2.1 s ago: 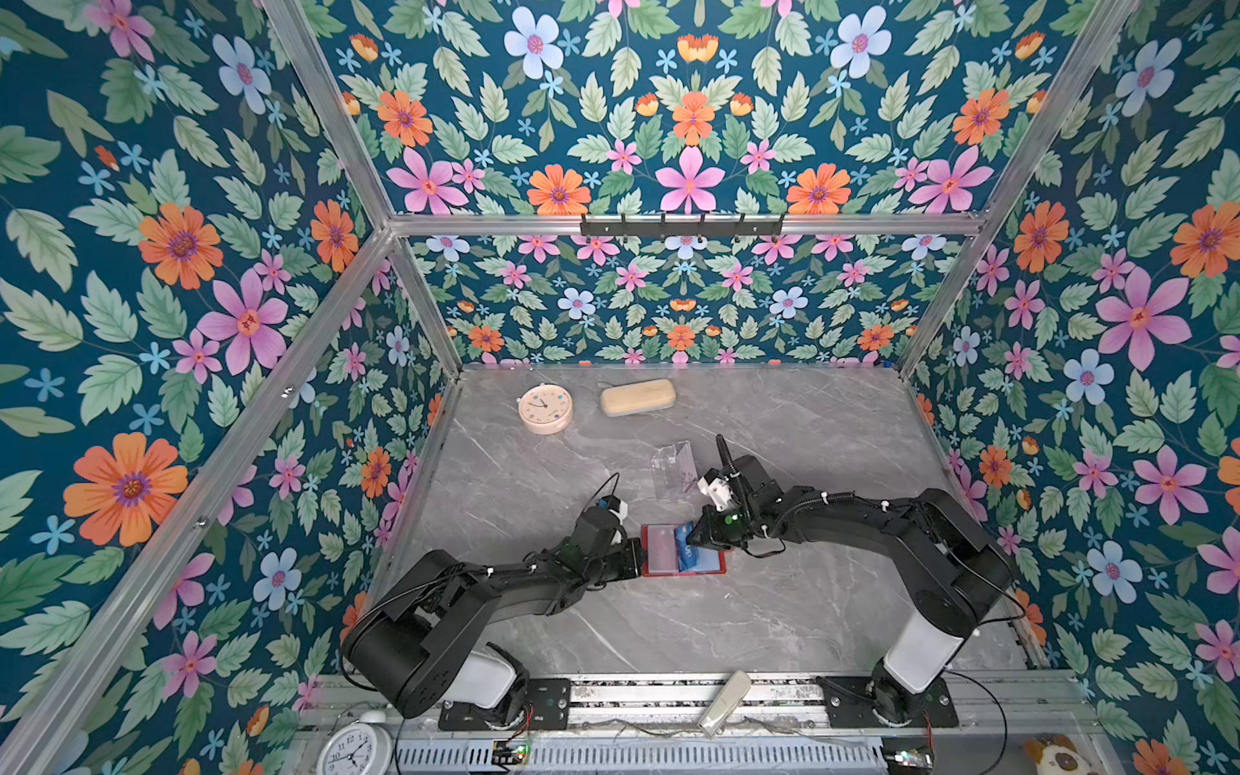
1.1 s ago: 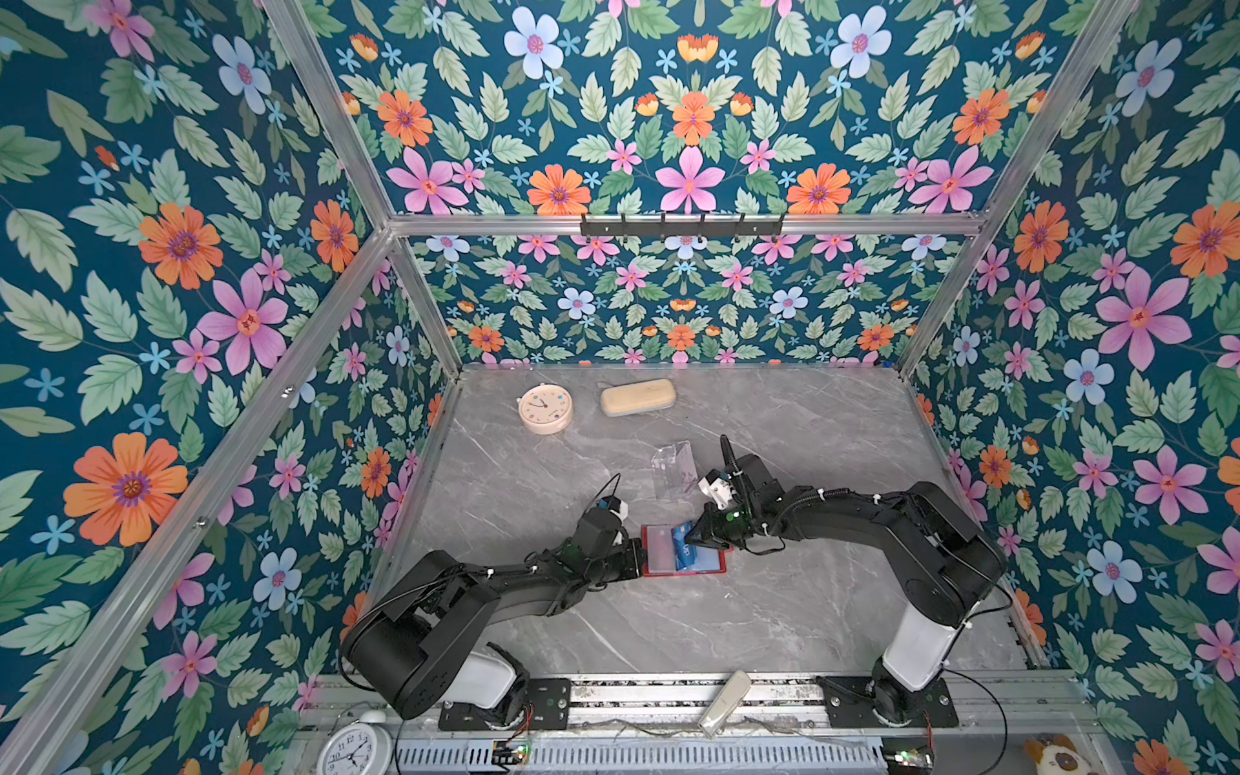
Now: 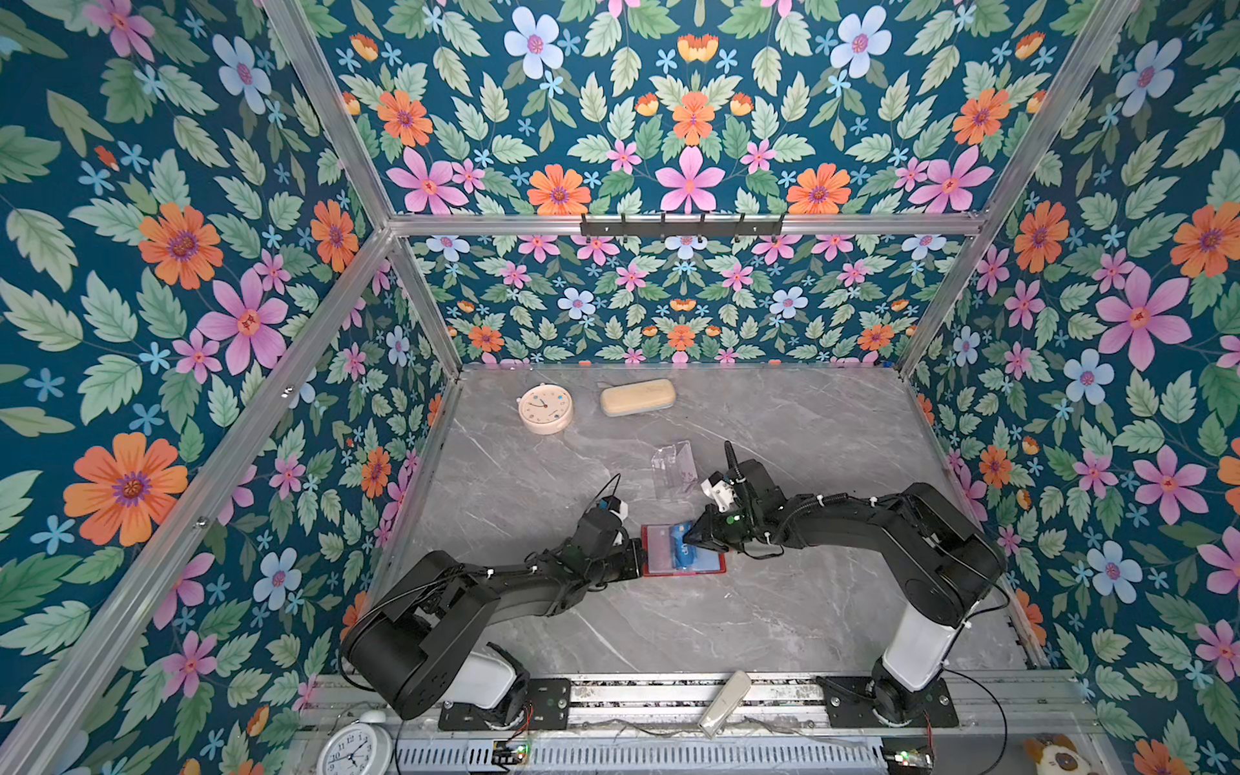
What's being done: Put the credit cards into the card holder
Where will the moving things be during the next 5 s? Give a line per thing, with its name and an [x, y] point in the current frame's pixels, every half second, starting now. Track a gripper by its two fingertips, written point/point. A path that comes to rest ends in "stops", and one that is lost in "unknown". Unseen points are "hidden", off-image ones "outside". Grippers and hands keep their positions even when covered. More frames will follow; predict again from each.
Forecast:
robot's left gripper: [645, 557]/[645, 557] [645, 557]/[645, 557] [644, 557]/[644, 557] [644, 557]/[644, 557] [644, 557]/[644, 557] [644, 558]/[644, 558] [644, 558]/[644, 558] [644, 558]/[644, 558] [644, 558]/[644, 558] [641, 555]/[647, 555] [669, 541]/[682, 543]
robot's right gripper: [683, 539]/[686, 541] [682, 537]/[697, 541] [699, 537]/[704, 537] [699, 542]/[704, 541] [689, 541]/[703, 540] [695, 543]/[696, 543] [688, 546]/[691, 545] [682, 548]/[690, 547] [678, 552]/[691, 549] [691, 553]/[704, 551] [713, 552]/[723, 552]

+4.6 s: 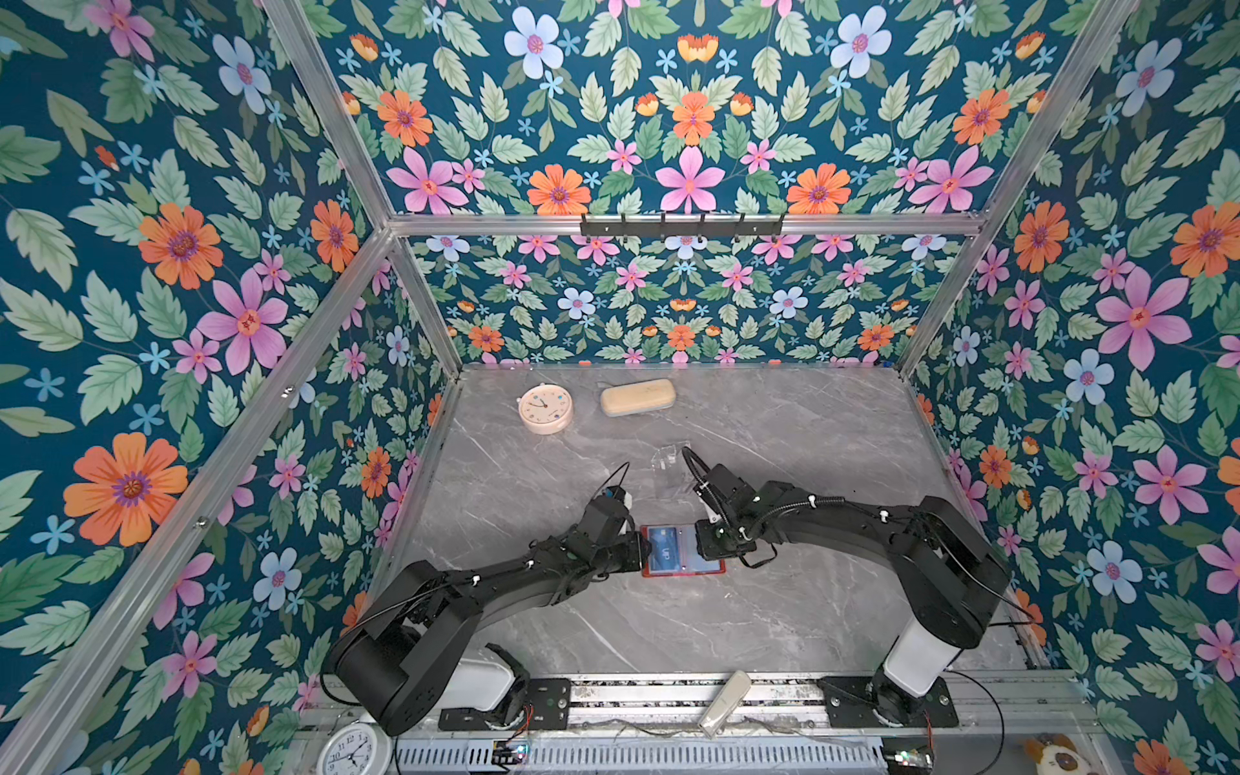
red card holder: [682, 550] [679, 550] [677, 550] [674, 550] [674, 550] [676, 550] [675, 550] [673, 550] [669, 550] [660, 550] [655, 550]
blue credit card: [663, 548] [662, 549] [661, 550] [661, 550] [661, 550] [661, 550] [660, 550] [657, 550] [651, 550] [643, 550] [637, 550]
robot's left gripper: [640, 549]/[651, 548] [676, 542]/[688, 544] [686, 543]/[695, 544] [679, 542]/[690, 542] [688, 541]/[693, 541] [686, 542]/[686, 542] [684, 543]/[684, 543] [681, 541]/[685, 541] [655, 527]/[674, 528] [632, 528]/[652, 529] [627, 531]/[647, 532]
robot's right gripper: [698, 551]/[712, 549] [712, 553]/[721, 552] [708, 550]/[716, 550] [707, 550]/[715, 550] [708, 550]/[714, 550] [716, 547]/[723, 547] [707, 548]/[714, 549] [699, 550]/[709, 550] [683, 547]/[697, 546] [666, 546]/[682, 544] [666, 547]/[693, 541]

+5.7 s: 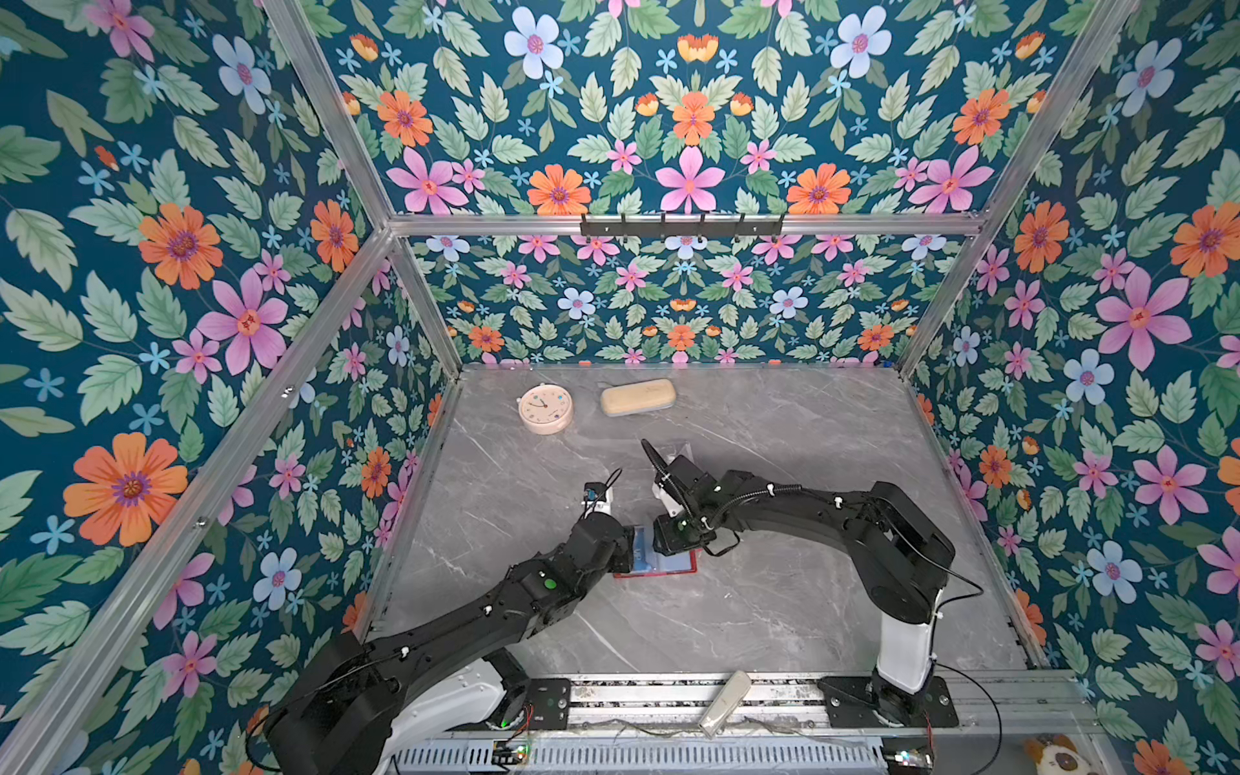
robot's left gripper: [612, 531]/[633, 532] [617, 539]/[635, 540] [633, 551]/[645, 552] [645, 528]/[660, 529] [637, 483]/[657, 482] [649, 458]/[665, 456] [653, 466]/[665, 464] stops
robot's right gripper: [655, 547]/[673, 542] [652, 552]/[660, 550] [663, 552]/[670, 550] [677, 546]/[690, 543] [690, 497]/[711, 495] [688, 457]/[707, 456] stops

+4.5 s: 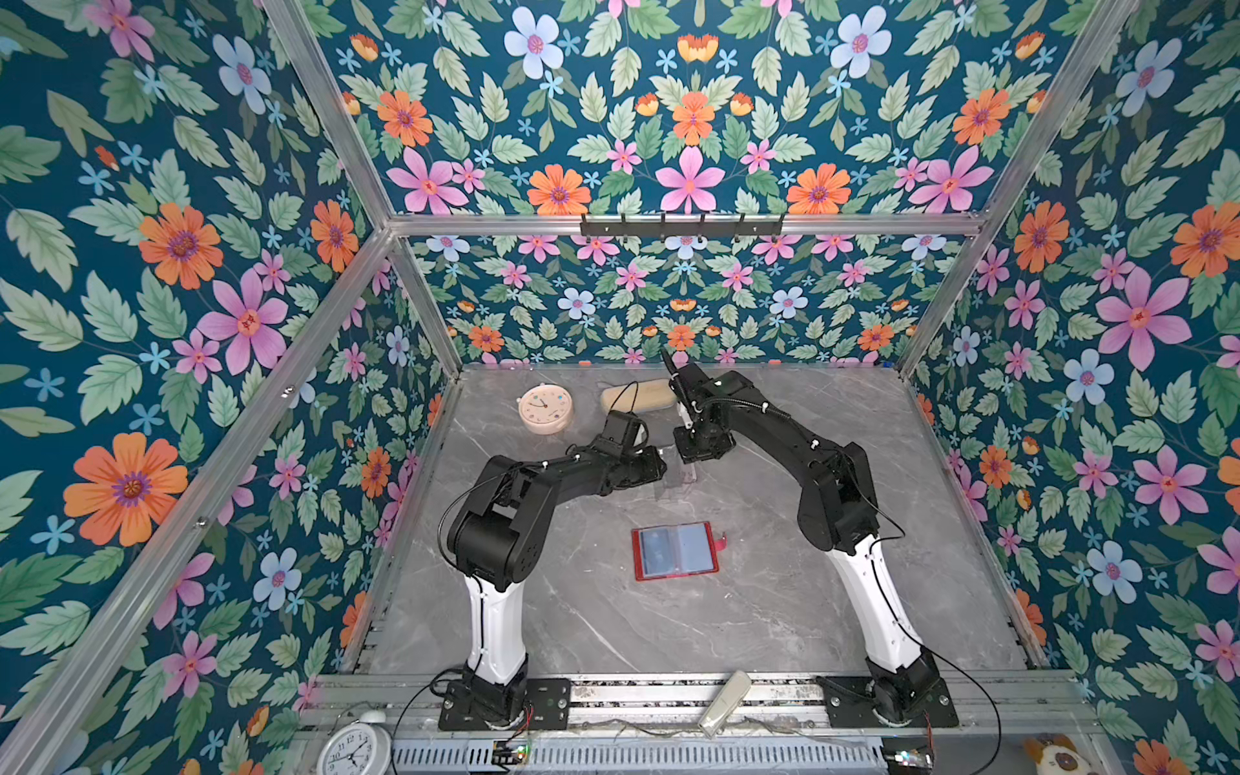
pink credit card: [686, 465] [686, 465] [688, 465] [690, 465] [694, 467] [702, 483] [708, 518] [697, 544] [688, 546] stops
robot's left gripper: [652, 470]/[663, 467] [652, 470]/[663, 467] [652, 470]/[663, 467] [652, 470]/[663, 467] [651, 471]/[664, 467] [641, 458]/[663, 456] [611, 516]/[633, 515] [620, 550]/[631, 548] [632, 553]/[639, 552] stops
robot's right gripper: [686, 460]/[701, 456] [689, 457]/[702, 454] [691, 455]/[696, 453] [691, 454]/[692, 454] [690, 451]/[691, 451] [709, 466]/[710, 466] [710, 511]/[711, 511] [695, 538]/[696, 538] stops

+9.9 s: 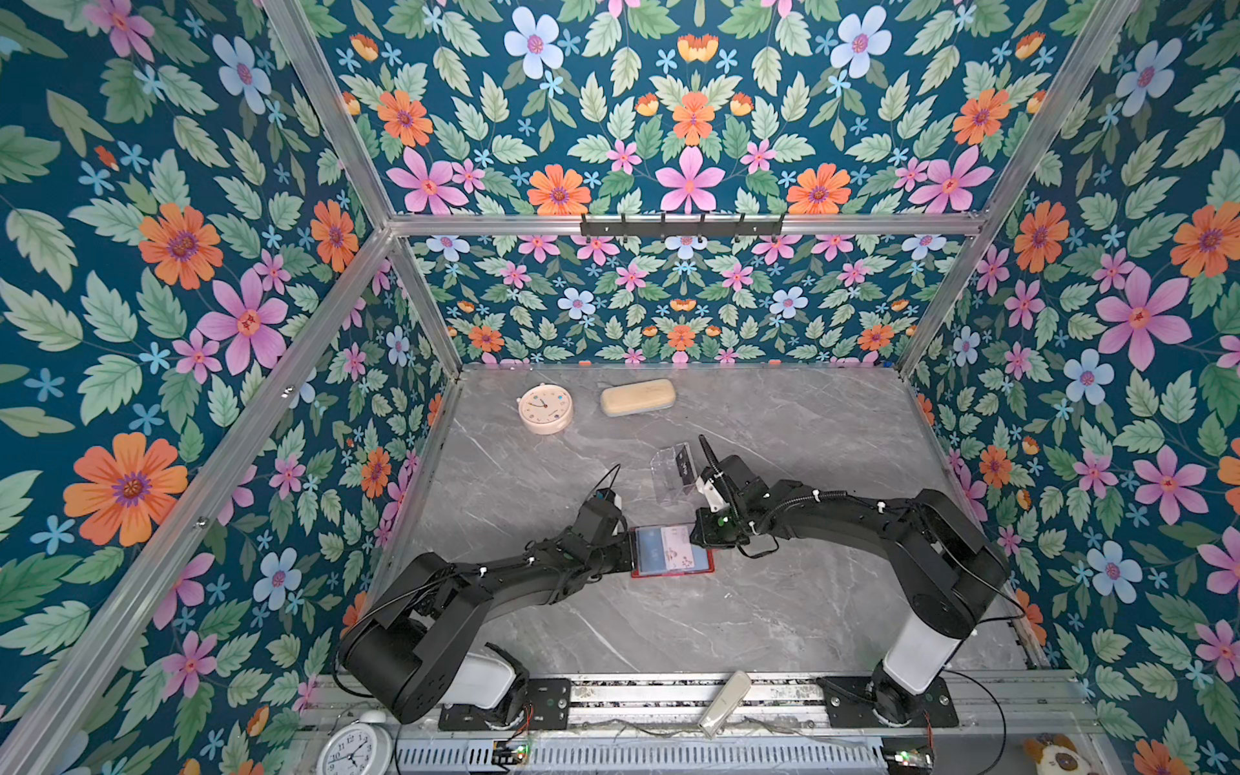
pink credit card: [676, 548] [672, 548] [668, 548] [667, 548] [664, 549] [658, 550] [654, 550] stops
robot's left gripper: [632, 550]/[632, 550] [632, 551]/[632, 551] [632, 551]/[632, 551] [632, 550]/[632, 550] [632, 550]/[632, 550] [632, 551]/[632, 551] [631, 551]/[631, 551] [627, 550]/[627, 550] [632, 529]/[646, 530] [667, 543]/[679, 545] [670, 545]/[680, 547]
robot's right gripper: [690, 540]/[696, 540] [693, 544]/[694, 544] [683, 545]/[692, 544] [687, 543]/[693, 542] [684, 545]/[684, 545] [674, 547]/[681, 546] [668, 549]/[680, 547] [679, 549]/[693, 546] [710, 549]/[722, 548] [707, 554]/[715, 553] [704, 553]/[710, 553]

